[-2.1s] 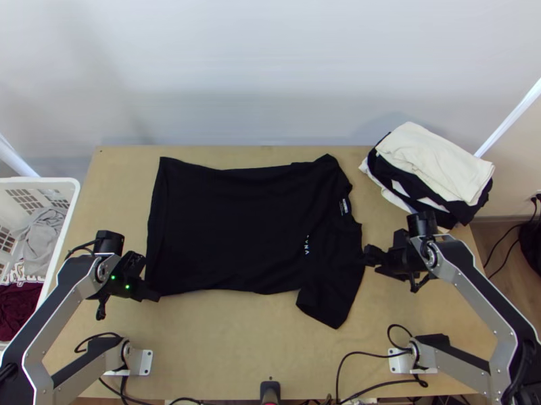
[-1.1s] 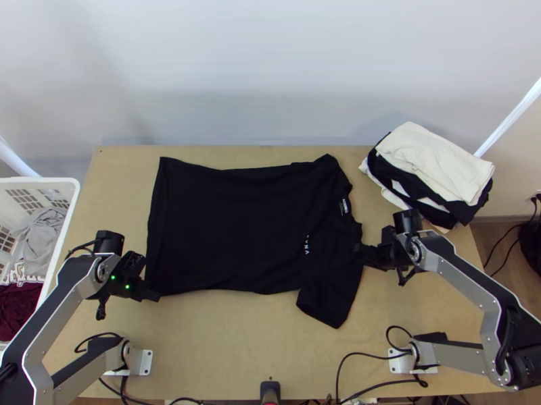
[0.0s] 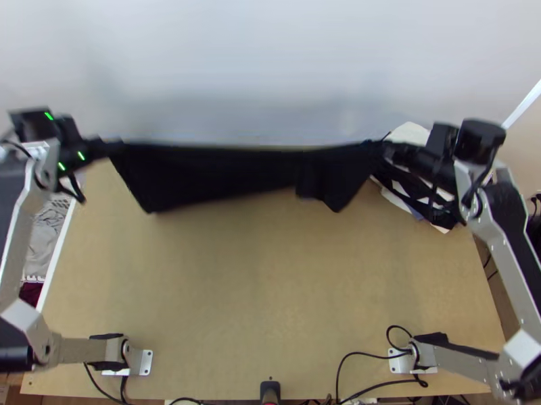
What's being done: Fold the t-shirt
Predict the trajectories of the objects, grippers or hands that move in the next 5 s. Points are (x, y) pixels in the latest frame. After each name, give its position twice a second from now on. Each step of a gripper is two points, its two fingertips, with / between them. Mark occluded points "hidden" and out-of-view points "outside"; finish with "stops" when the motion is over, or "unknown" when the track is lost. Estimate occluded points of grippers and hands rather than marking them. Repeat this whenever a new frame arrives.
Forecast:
black t-shirt: (247, 175) (238, 116) (237, 83) (245, 198) (252, 288) (253, 274) (245, 256) (241, 239) (239, 229) (239, 230) (240, 233)
robot's left gripper: (103, 136)/(109, 134) (45, 68)/(82, 51) outside outside (77, 221)/(108, 213) (109, 206)/(135, 199) (112, 186)/(138, 175) (132, 172)/(136, 170) (127, 162)/(150, 152) (128, 180)/(151, 168) (133, 184)/(133, 184)
robot's right gripper: (385, 134)/(385, 134) (404, 46)/(404, 46) (483, 1)/(483, 1) outside (410, 197)/(410, 197) (362, 190)/(362, 190) (343, 172)/(343, 172) (340, 161)/(340, 161) (336, 150)/(336, 150) (339, 161)/(339, 161) (339, 176)/(339, 176)

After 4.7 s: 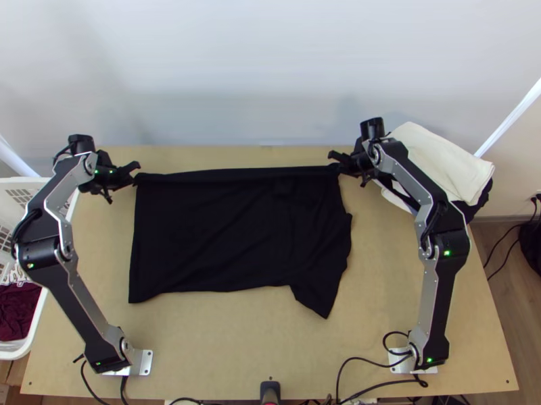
robot's left gripper: (124, 185)/(146, 172) (122, 192)/(141, 182) (123, 211)/(146, 198) (134, 208)/(134, 208) (120, 196)/(120, 196) (119, 198)/(119, 198) (119, 199)/(119, 199) (124, 245)/(124, 245) (129, 291)/(129, 291) (136, 287)/(136, 287) (137, 263)/(137, 263)
robot's right gripper: (339, 168)/(339, 168) (339, 178)/(339, 178) (337, 191)/(337, 191) (344, 194)/(344, 194) (344, 235)/(344, 235) (347, 261)/(347, 261) (345, 266)/(345, 266) (335, 268)/(335, 268) stops

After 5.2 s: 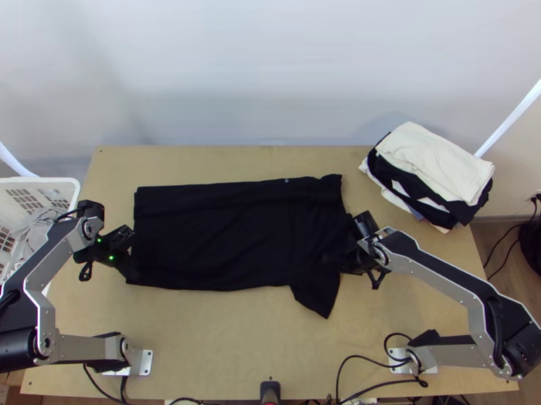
black t-shirt: (242, 237) (242, 237) (242, 237) (242, 237) (242, 237) (242, 236) (243, 231) (243, 224) (241, 215) (238, 208) (237, 206)
robot's left gripper: (138, 265)/(138, 265) (124, 267)/(124, 267) (121, 272)/(121, 272) (125, 286)/(125, 286) (134, 288)/(134, 288) (128, 282)/(128, 282) (128, 264)/(128, 264) (124, 245)/(124, 245) (127, 216)/(127, 216) (133, 196)/(133, 196) (140, 191)/(140, 191)
robot's right gripper: (335, 268)/(335, 268) (335, 269)/(335, 269) (335, 269)/(335, 269) (335, 269)/(335, 269) (335, 269)/(335, 269) (344, 268)/(344, 268) (346, 256)/(346, 256) (343, 232)/(343, 232) (337, 212)/(337, 212) (327, 181)/(327, 181) (321, 173)/(321, 173)

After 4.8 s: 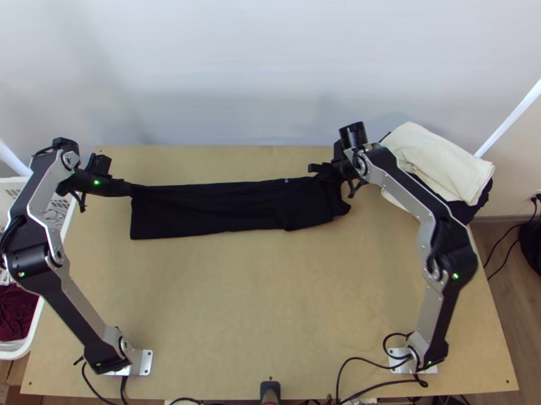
black t-shirt: (237, 206) (236, 206) (236, 205) (236, 205) (236, 205) (236, 205) (194, 207) (197, 204) (212, 201) (225, 205) (230, 203)
robot's left gripper: (138, 191)/(138, 191) (141, 191)/(141, 191) (141, 189)/(141, 189) (122, 194)/(122, 194) (133, 215)/(133, 215) (159, 209)/(159, 209) (124, 205)/(124, 205) (119, 186)/(119, 186) (188, 178)/(188, 178) (235, 194)/(235, 194) (254, 191)/(254, 191)
robot's right gripper: (320, 173)/(320, 173) (325, 173)/(325, 173) (326, 173)/(326, 173) (335, 132)/(335, 132) (332, 129)/(332, 129) (336, 127)/(336, 127) (337, 127)/(337, 127) (337, 127)/(337, 127) (348, 121)/(348, 121) (349, 128)/(349, 128) (349, 135)/(349, 135)

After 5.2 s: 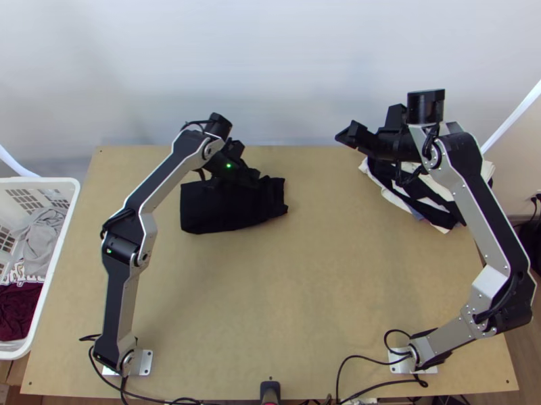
black t-shirt: (232, 202) (233, 201) (234, 200) (234, 200) (234, 200) (237, 197) (239, 192) (321, 146) (403, 103) (413, 120) (423, 137)
robot's left gripper: (261, 188)/(261, 188) (270, 181)/(270, 181) (271, 157)/(271, 157) (232, 148)/(232, 148) (163, 119)/(163, 119) (150, 125)/(150, 125) (146, 126)/(146, 126) (143, 126)/(143, 126) (144, 127)/(144, 127) (151, 127)/(151, 127) (152, 126)/(152, 126)
robot's right gripper: (347, 140)/(347, 140) (338, 147)/(338, 147) (329, 152)/(329, 152) (304, 177)/(304, 177) (284, 190)/(284, 190) (268, 195)/(268, 195) (262, 187)/(262, 187) (330, 108)/(330, 108) (427, 60)/(427, 60) (438, 73)/(438, 73) (455, 116)/(455, 116)

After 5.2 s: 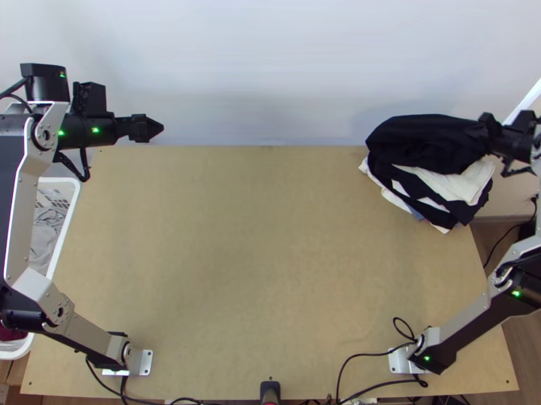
black t-shirt: (427, 144) (429, 152) (429, 154) stops
robot's left gripper: (155, 127)/(155, 127) (159, 127)/(159, 127) (154, 123)/(154, 123) (141, 119)/(141, 119) (135, 117)/(135, 117) (132, 116)/(132, 116) (113, 113)/(113, 113) (64, 86)/(64, 86) outside (28, 237)/(28, 237) (93, 246)/(93, 246)
robot's right gripper: (467, 130)/(467, 130) (516, 165)/(516, 165) (513, 95)/(513, 95) (461, 147)/(461, 147) (474, 140)/(474, 140) (455, 98)/(455, 98) (443, 119)/(443, 119) outside outside (510, 233)/(510, 233) (427, 240)/(427, 240)

